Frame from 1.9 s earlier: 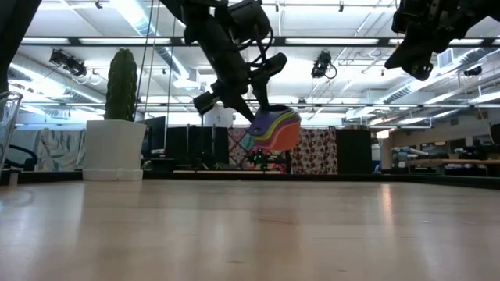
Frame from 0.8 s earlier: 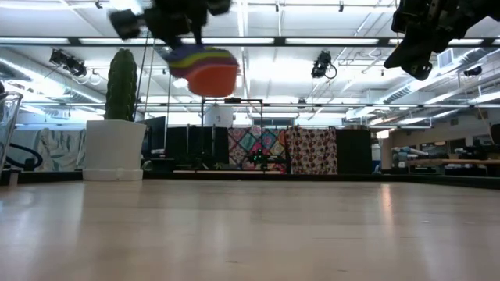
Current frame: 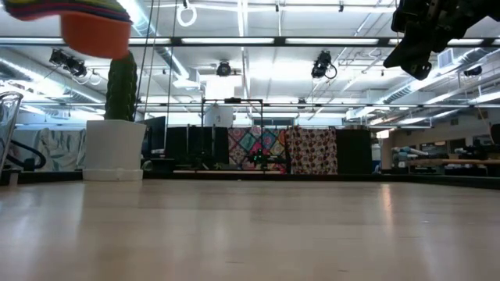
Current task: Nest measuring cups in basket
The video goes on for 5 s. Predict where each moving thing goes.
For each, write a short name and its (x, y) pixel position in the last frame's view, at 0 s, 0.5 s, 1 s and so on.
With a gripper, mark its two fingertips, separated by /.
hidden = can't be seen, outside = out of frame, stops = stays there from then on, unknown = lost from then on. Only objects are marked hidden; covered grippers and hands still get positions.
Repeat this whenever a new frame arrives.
stack of nested colorful measuring cups: (77, 21) (33, 11) (9, 11) (2, 22) hidden hidden hidden hidden hidden hidden hidden
robot's left gripper: (63, 13)/(80, 11) outside outside outside outside outside outside outside outside outside outside

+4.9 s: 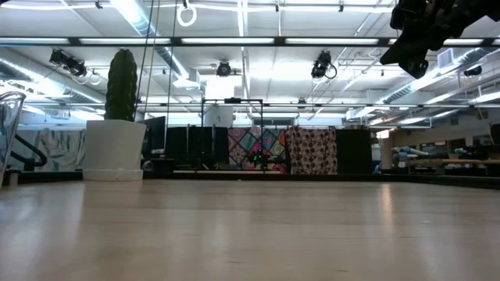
robot's left gripper: outside outside outside outside (59, 63)/(69, 43) (80, 75)/(90, 58) (108, 65)/(112, 51) (118, 31)/(120, 17) (110, 13)/outside (103, 10)/outside (94, 39)/(92, 24)
robot's right gripper: (382, 62)/(382, 63) (382, 62)/(382, 63) (382, 62)/(382, 63) (382, 62)/(382, 63) (382, 62)/(382, 63) (402, 21)/(401, 23) outside outside outside outside outside

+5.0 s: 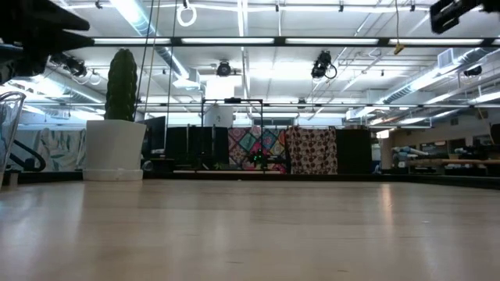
robot's left gripper: (94, 39)/(92, 24) (89, 61)/(84, 49) (84, 70)/(76, 60) (79, 83)/(70, 76) stops
robot's right gripper: outside (443, 3)/(441, 4) (440, 30)/(438, 31) (439, 39)/(437, 40) stops

